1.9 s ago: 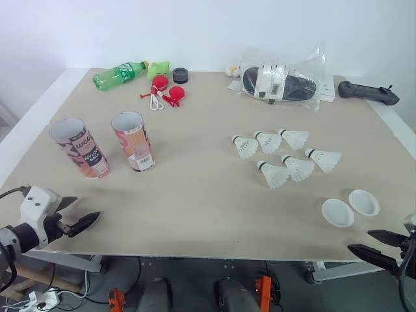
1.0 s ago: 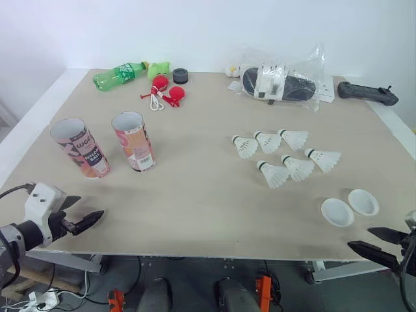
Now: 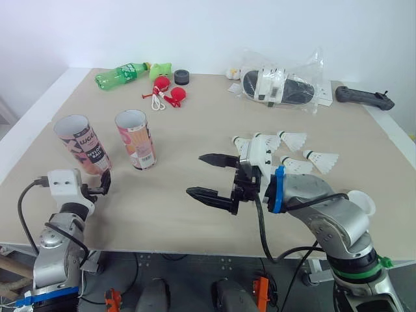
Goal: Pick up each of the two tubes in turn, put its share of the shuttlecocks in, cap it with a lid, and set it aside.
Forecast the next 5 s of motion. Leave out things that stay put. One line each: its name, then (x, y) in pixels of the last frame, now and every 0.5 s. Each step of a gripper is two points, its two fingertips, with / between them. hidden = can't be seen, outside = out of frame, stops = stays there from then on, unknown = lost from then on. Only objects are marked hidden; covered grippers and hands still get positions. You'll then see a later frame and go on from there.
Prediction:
pink and navy shuttlecock tube: (84, 145) (84, 145) (84, 143) (83, 143) (116, 106) (145, 84) (156, 123) (168, 162) (174, 186) stops
white shuttlecock: hidden hidden hidden hidden hidden (274, 174) (274, 174) (274, 174) (274, 174) (270, 173) (248, 165)
left gripper: (77, 170)/(108, 168) (79, 164)/(110, 163) (81, 155)/(113, 152) (81, 154)/(109, 151) (116, 128)/(151, 136) (145, 113)/(184, 130) (151, 140)/(176, 161) (156, 168)/(168, 192) (159, 185)/(163, 211) stops
right gripper: (186, 190)/(198, 157) (184, 187)/(198, 155) (183, 185)/(198, 154) (184, 186)/(198, 156) (215, 171)/(229, 142) (241, 161)/(256, 133) (244, 168)/(264, 149) (247, 176)/(272, 165) (249, 178)/(277, 172) (254, 175)/(272, 171) (240, 172)/(248, 168)

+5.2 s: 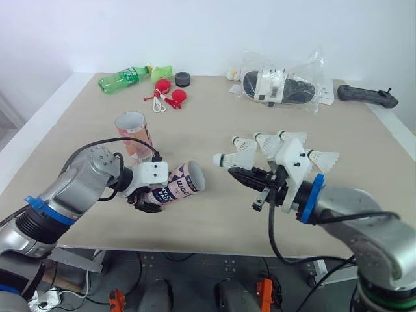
pink and orange shuttlecock tube: (136, 140) (137, 141) (138, 141) (138, 141) (138, 141) (138, 141) (139, 141) (141, 141) (142, 140) stops
white shuttlecock: (245, 146) (246, 146) (247, 146) (247, 146) (247, 146) hidden (238, 137) hidden hidden hidden hidden
right gripper: (228, 170)/(234, 166) (213, 186)/(222, 166) (203, 194)/(217, 164) (216, 171)/(237, 155) (228, 151)/(252, 146) (231, 140)/(246, 138) (227, 143)/(235, 140) (219, 165)/(225, 151) (211, 181)/(220, 152) (251, 174)/(270, 151) (282, 177)/(306, 163)

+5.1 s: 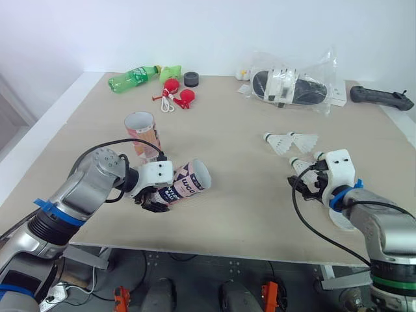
pink and navy shuttlecock tube: (180, 184) (180, 184) (180, 184) (183, 184) (185, 184) (185, 184) (183, 184) (183, 184) (198, 177) (215, 169) (217, 170)
white shuttlecock: (306, 170) (296, 166) (268, 157) (226, 164) (202, 175) (196, 177) (196, 177) hidden (209, 168) (221, 156) (219, 158)
white round lid: (346, 216) (346, 216) (345, 216) hidden hidden (352, 220) hidden (349, 218) (355, 222) stops
left gripper: (165, 183)/(170, 209) (165, 183)/(170, 209) (166, 183)/(171, 209) (168, 183)/(173, 209) (169, 183)/(175, 209) (170, 183)/(176, 209) (168, 183)/(174, 209) (168, 183)/(174, 209) (186, 180)/(193, 204) (209, 176)/(219, 196) (215, 177)/(228, 194)
right gripper: (288, 178)/(313, 166) (288, 170)/(297, 166) (262, 166)/(268, 162) (222, 176)/(226, 171) (210, 181)/(213, 169) (207, 178)/(209, 165) (189, 179)/(189, 176) (194, 176)/(193, 172) (257, 175)/(256, 160) (337, 196)/(332, 166) (363, 214)/(357, 183)

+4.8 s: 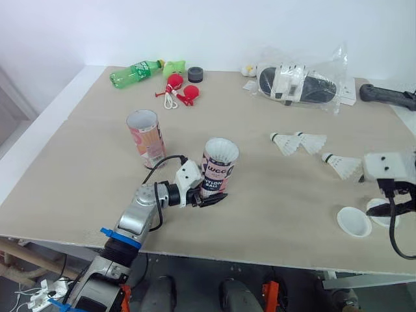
pink and navy shuttlecock tube: (218, 169) (217, 172) (217, 172) (217, 172) (218, 171) (222, 171) stops
white round lid: (354, 222) (352, 220) (352, 219) (350, 218) (330, 206) (281, 176) (233, 146) (232, 150) (232, 153) stops
right gripper: (365, 213)/(358, 181) (361, 216)/(356, 187) (346, 219)/(341, 191) (342, 212)/(341, 201) (322, 196)/(322, 192) (273, 165)/(272, 161) (224, 135)/(222, 130) (225, 140)/(223, 135) (224, 145)/(222, 140) (222, 151)/(220, 146) (220, 156)/(217, 152)

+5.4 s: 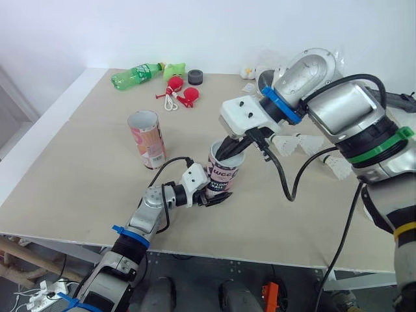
pink and navy shuttlecock tube: (224, 170) (225, 171) (221, 172) (215, 173) (210, 172) (209, 168) (197, 161) (197, 161) hidden hidden hidden
pink and orange shuttlecock tube: (148, 140) (149, 139) (149, 139) (146, 140) (142, 141) stops
white round lid: (228, 153) (229, 154) (224, 154) (216, 155) (211, 154) (210, 150) (198, 143) (198, 143) hidden hidden hidden
left gripper: (219, 175)/(233, 192) (220, 176)/(234, 193) (217, 175)/(233, 195) (205, 176)/(221, 199) (190, 181)/(202, 205) (171, 190)/(185, 212) (172, 189)/(187, 211) (174, 183)/(188, 205) (203, 172)/(219, 195) (233, 160)/(250, 186) (263, 149)/(280, 176)
right gripper: (218, 161)/(215, 157) (219, 155)/(217, 152) (233, 165)/(239, 148) (228, 185)/(242, 161) (206, 199)/(223, 179) (193, 192)/(213, 175) (183, 184)/(204, 168) (185, 183)/(205, 170) outside outside outside

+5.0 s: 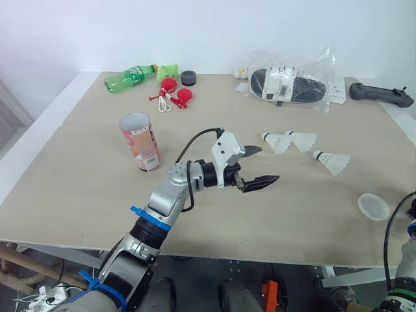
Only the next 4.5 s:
pink and orange shuttlecock tube: (140, 142) (142, 142) (142, 142) (143, 141) (147, 139) (149, 137) (149, 137) (150, 135) (151, 133) (152, 131)
left gripper: (263, 149)/(280, 176) (259, 149)/(276, 176) (261, 149)/(278, 177) (250, 152)/(269, 177) (178, 158)/(204, 171) (123, 163)/(155, 165) (135, 160)/(164, 160) (138, 155)/(167, 156) (141, 151)/(169, 152) (144, 146)/(172, 148)
right gripper: outside outside outside outside outside (216, 194)/(226, 164) (214, 194)/(225, 164) (221, 182)/(235, 156) (229, 170)/(245, 147) (236, 159)/(255, 139)

